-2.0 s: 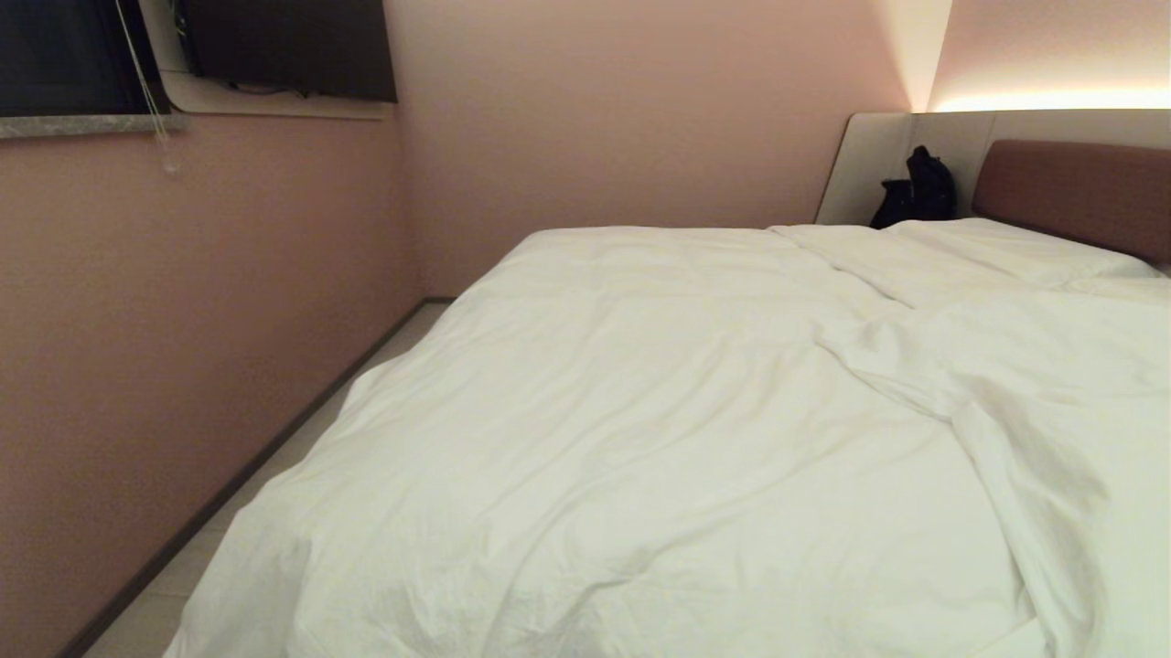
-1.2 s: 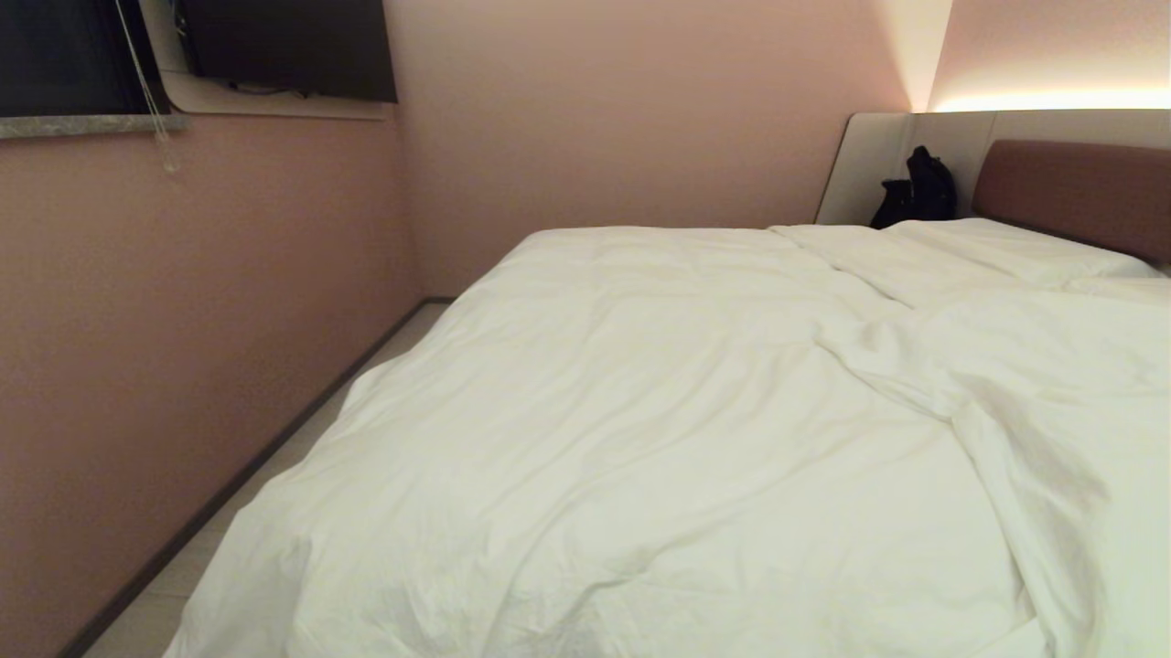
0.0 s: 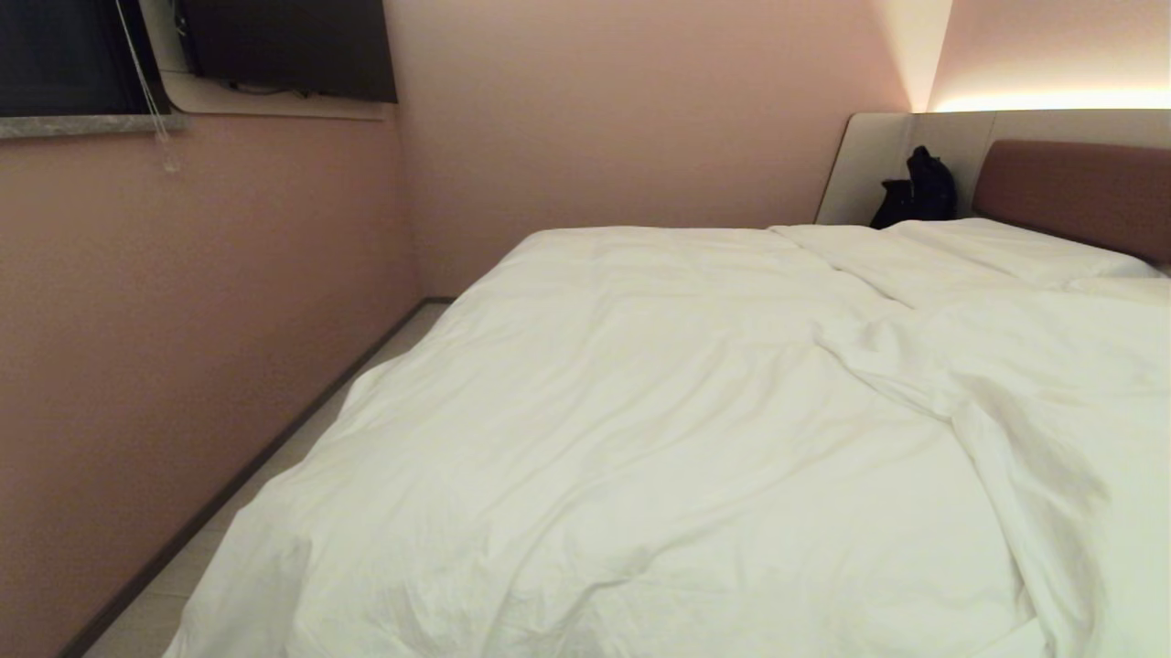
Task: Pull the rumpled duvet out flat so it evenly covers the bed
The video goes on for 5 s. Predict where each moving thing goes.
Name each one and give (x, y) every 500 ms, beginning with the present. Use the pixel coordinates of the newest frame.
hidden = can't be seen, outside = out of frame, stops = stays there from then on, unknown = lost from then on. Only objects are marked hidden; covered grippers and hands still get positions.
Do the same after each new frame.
white duvet: (704, 448) (704, 448) (704, 448) (704, 448) (704, 448) (704, 448) (704, 448) (704, 448) (700, 448) (677, 449) (645, 451)

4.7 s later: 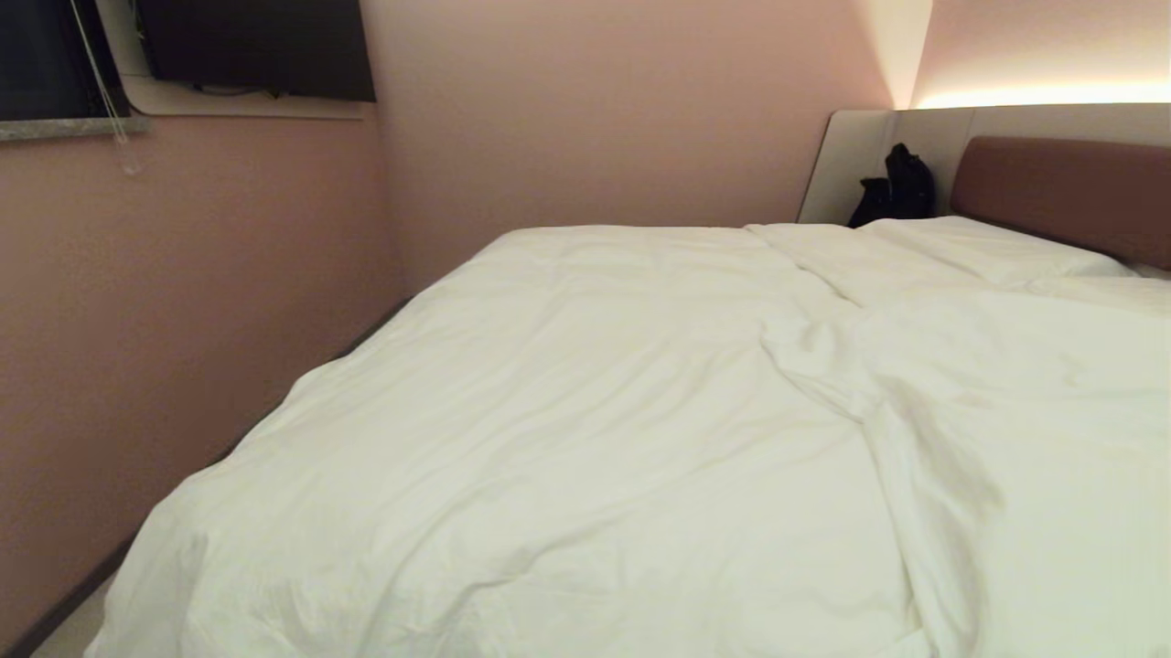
white duvet: (662, 450) (630, 451) (588, 451) (551, 451) (526, 451) (521, 451) (523, 451) (518, 450) (510, 448) stops

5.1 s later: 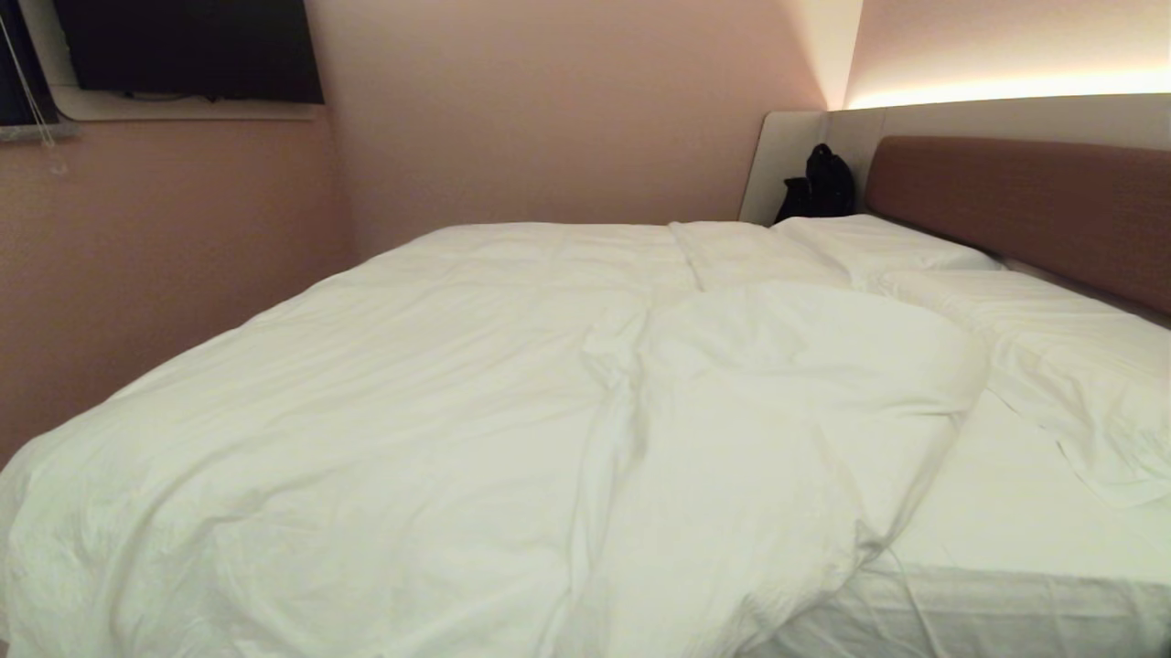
robot's right gripper: outside outside outside (876, 301) (739, 344) (720, 373) (706, 397) (694, 416) (695, 449) (699, 451) (718, 421)

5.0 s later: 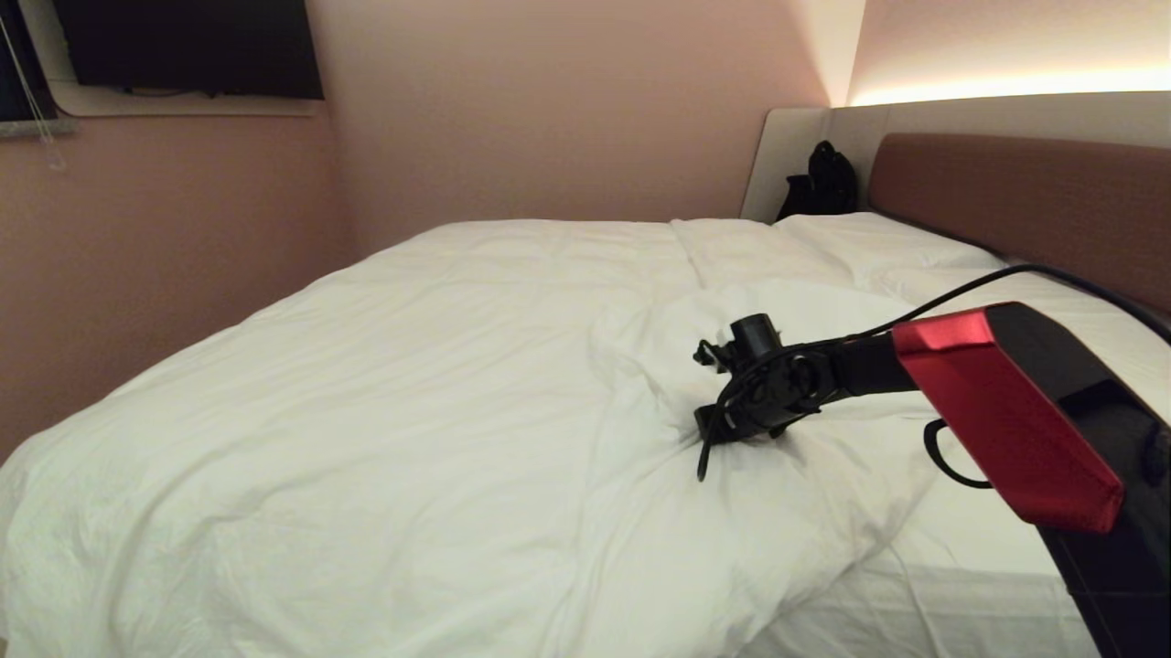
white duvet: (503, 446) (507, 446) (515, 449) (536, 454) stops
robot's right gripper: (718, 421) (749, 378) (858, 425) (1043, 546) (1061, 571) (1085, 552) (1046, 426) (901, 310) (715, 322) (641, 390) (612, 417)

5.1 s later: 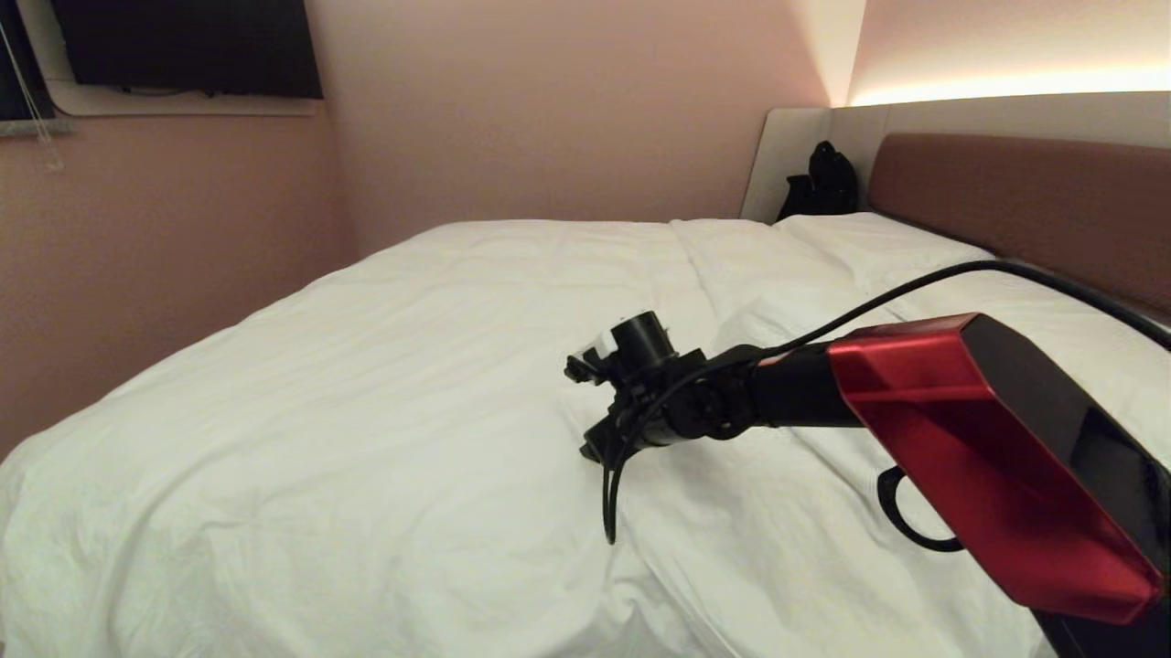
white duvet: (540, 457) (540, 457) (540, 457) (540, 457) (540, 457) (541, 456) (541, 455) (546, 454) (550, 453) (575, 453) (583, 460)
robot's right gripper: (608, 424) (603, 442) (606, 448) (639, 426) (678, 404) (703, 395) (705, 384) (721, 341) (815, 332) (1084, 372) outside

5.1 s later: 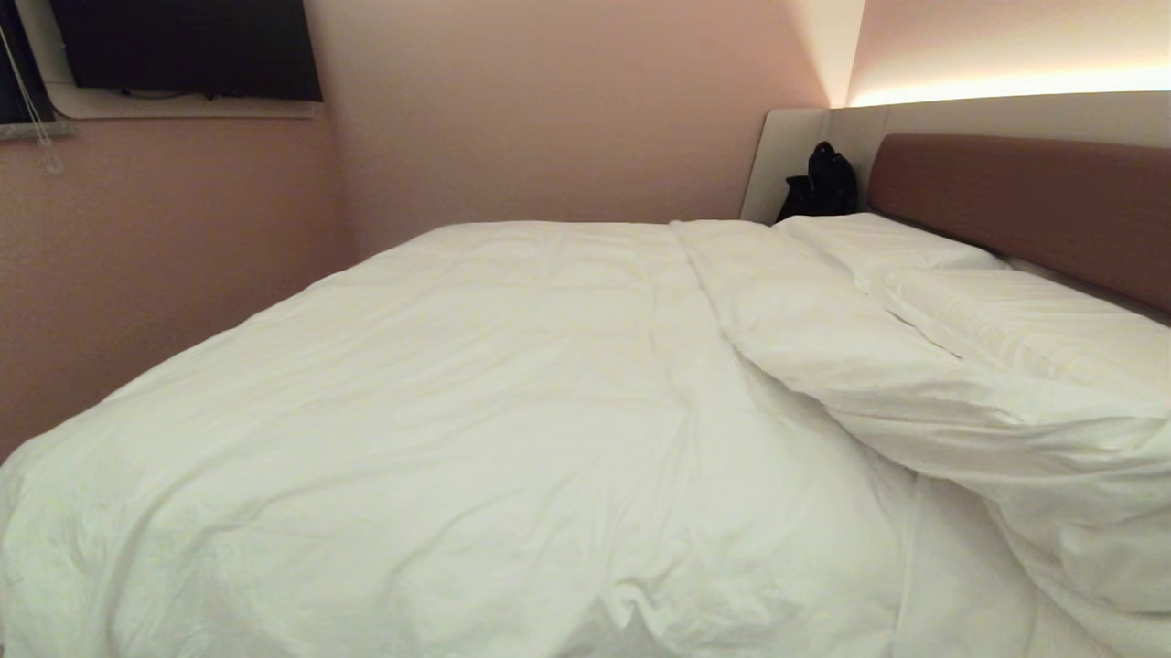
robot's right gripper: outside outside outside outside outside outside outside (1073, 390) (1009, 476) (1001, 612) outside

